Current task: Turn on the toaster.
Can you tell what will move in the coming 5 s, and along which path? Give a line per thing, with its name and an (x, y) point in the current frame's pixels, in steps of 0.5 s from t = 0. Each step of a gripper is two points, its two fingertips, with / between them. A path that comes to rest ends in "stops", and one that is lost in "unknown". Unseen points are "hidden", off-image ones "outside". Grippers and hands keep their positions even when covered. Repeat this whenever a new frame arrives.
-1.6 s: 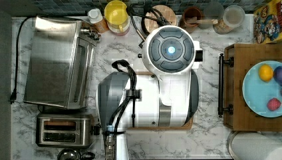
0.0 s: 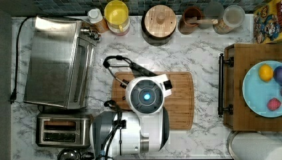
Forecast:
gripper: (139, 91)/(135, 89) (126, 106)/(122, 105) (115, 126)/(111, 126) (114, 141)/(110, 141) (102, 141)/(98, 142) (99, 137)/(95, 137) (95, 134)/(92, 134) (99, 132)/(95, 131) (103, 129)/(99, 129) (103, 131)/(99, 131) (105, 129)/(101, 128)

